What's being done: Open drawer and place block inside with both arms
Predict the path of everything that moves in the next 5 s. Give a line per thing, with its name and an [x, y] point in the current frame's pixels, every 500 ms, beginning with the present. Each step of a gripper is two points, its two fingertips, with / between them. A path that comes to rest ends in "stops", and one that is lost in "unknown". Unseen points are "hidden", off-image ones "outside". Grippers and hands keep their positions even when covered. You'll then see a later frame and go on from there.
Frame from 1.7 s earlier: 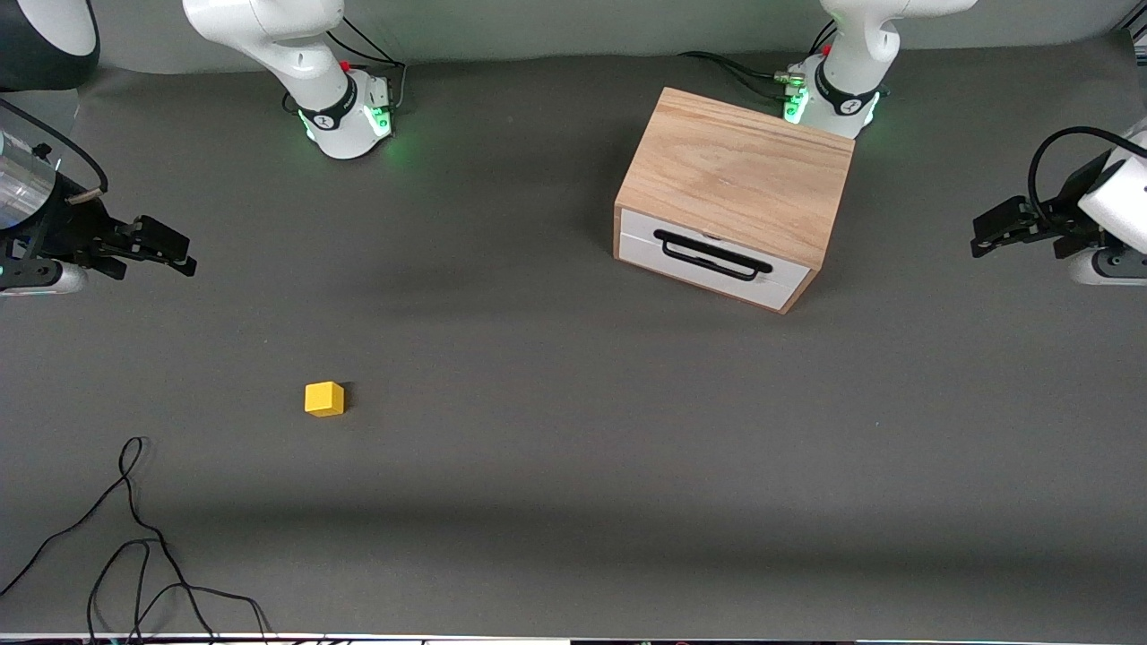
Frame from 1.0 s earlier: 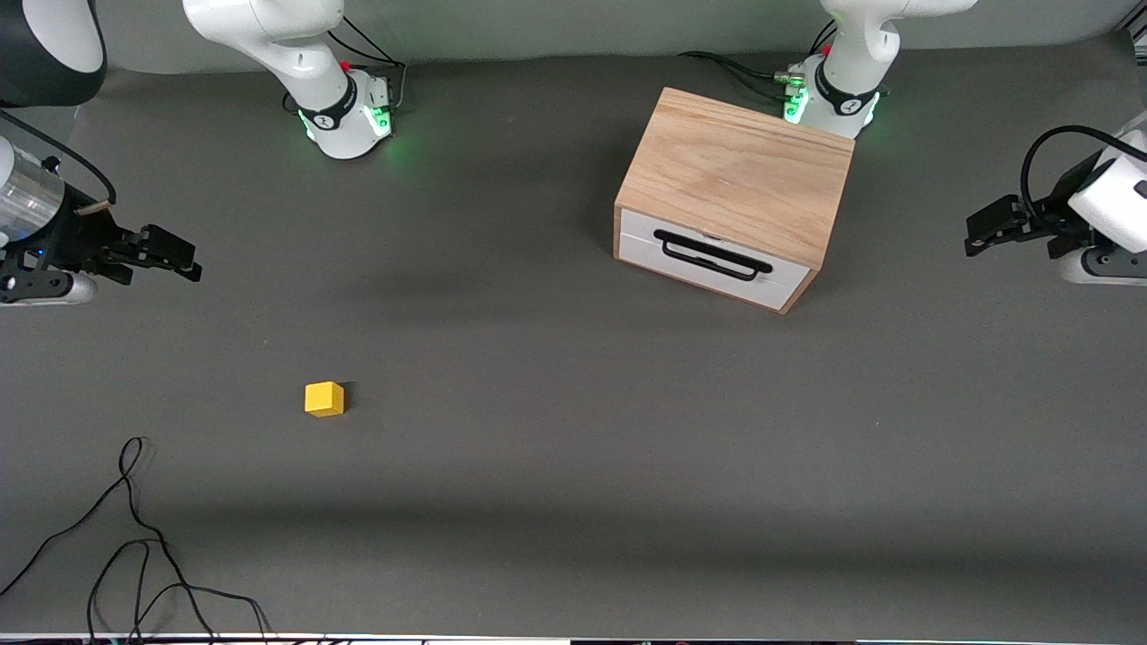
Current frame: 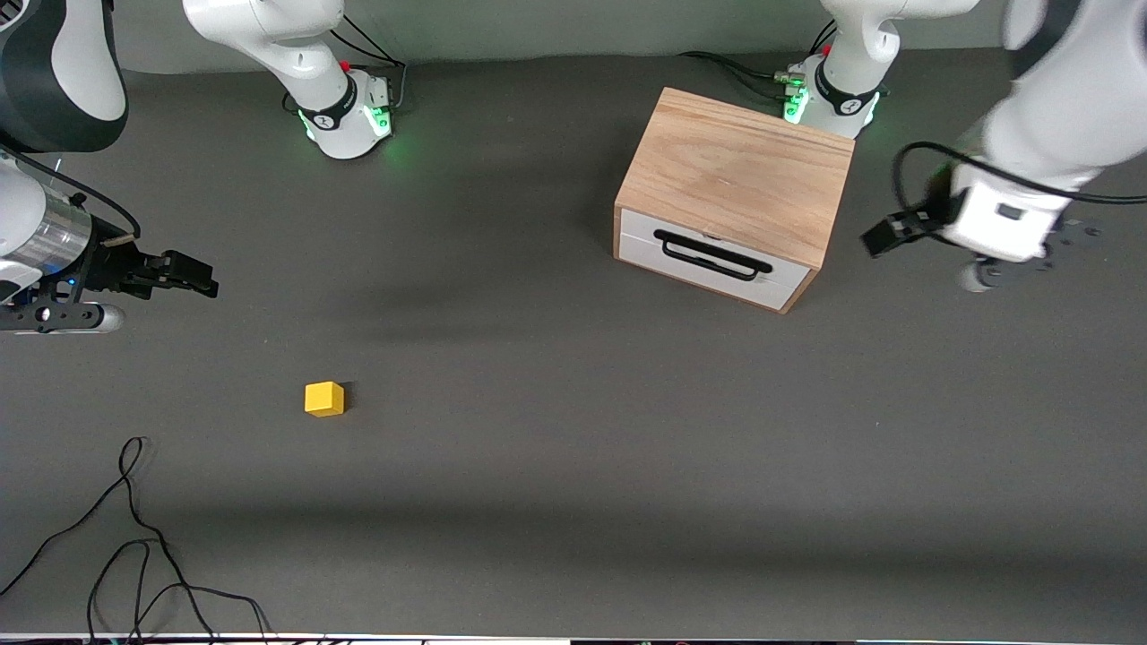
white-fronted wooden drawer: [729, 215] [729, 215] [729, 215] [729, 215] [729, 215] [729, 215] [729, 216] [725, 224] [719, 245] [713, 263] [707, 280]
robot's left gripper: [871, 250]/[935, 223] [758, 249]/[793, 194] [711, 256]/[730, 197] [709, 293]/[723, 240] [704, 306]/[717, 255] [701, 308]/[713, 259] [700, 314]/[712, 265] [696, 326]/[708, 277] [688, 354]/[700, 304] [678, 389]/[690, 338] [673, 394]/[687, 344]

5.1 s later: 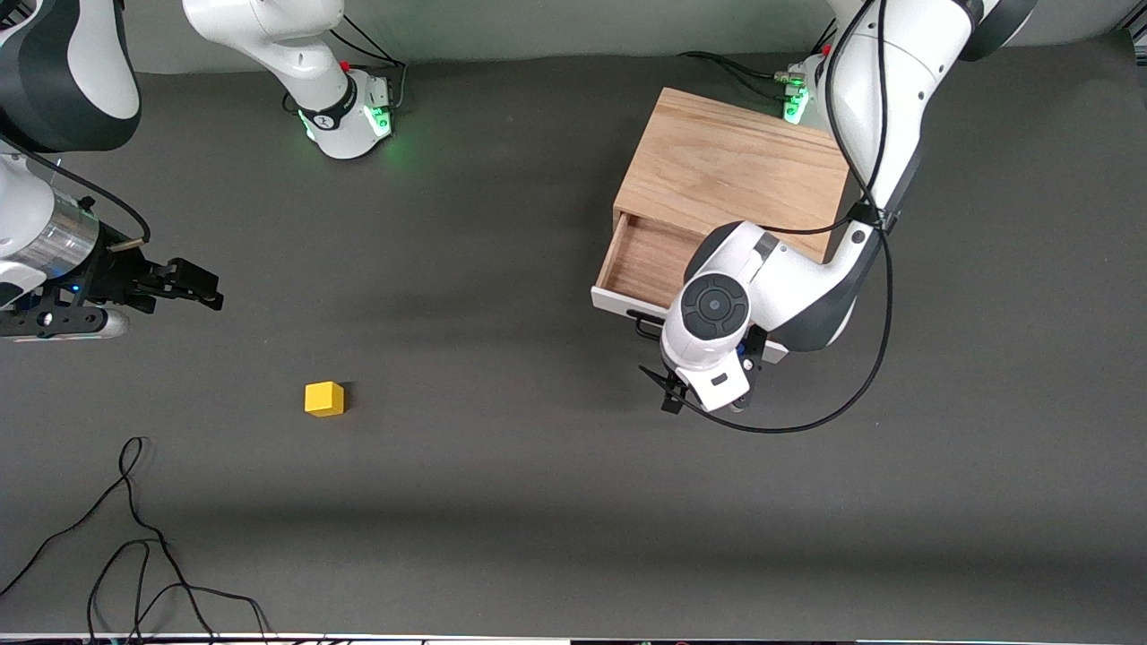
yellow block: [324, 398] [324, 398] [324, 398] [324, 398] [325, 398] [326, 399] [330, 397] [373, 368] [458, 334] [606, 299] [663, 297]
robot's left gripper: [672, 396]/[685, 346] [654, 421]/[668, 372] [666, 439]/[679, 386] [783, 402]/[811, 345] [904, 322]/[957, 279] [949, 270]/[1020, 258] [972, 261]/[1046, 254] [972, 266]/[1046, 260] stops
robot's right gripper: [157, 307]/[219, 304] [157, 307]/[219, 304] [187, 330]/[248, 325] [264, 389]/[318, 383] [293, 407]/[341, 400] [309, 398]/[347, 393] [311, 403]/[339, 400] [330, 379]/[362, 380] [435, 317]/[469, 326] [597, 291]/[630, 301] [648, 291]/[677, 299]

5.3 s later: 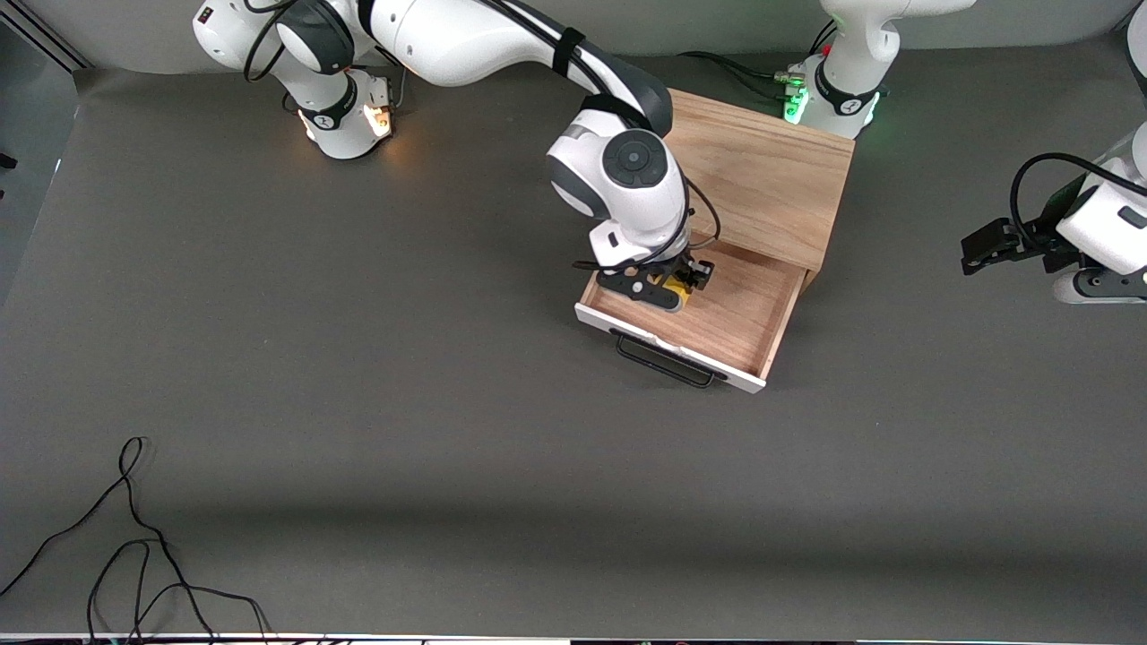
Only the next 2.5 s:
robot's right gripper: [660, 279]/[688, 288] [655, 275]/[694, 289] [654, 270]/[705, 286] [513, 289]/[571, 314] [320, 292]/[376, 312] [176, 292]/[232, 304]

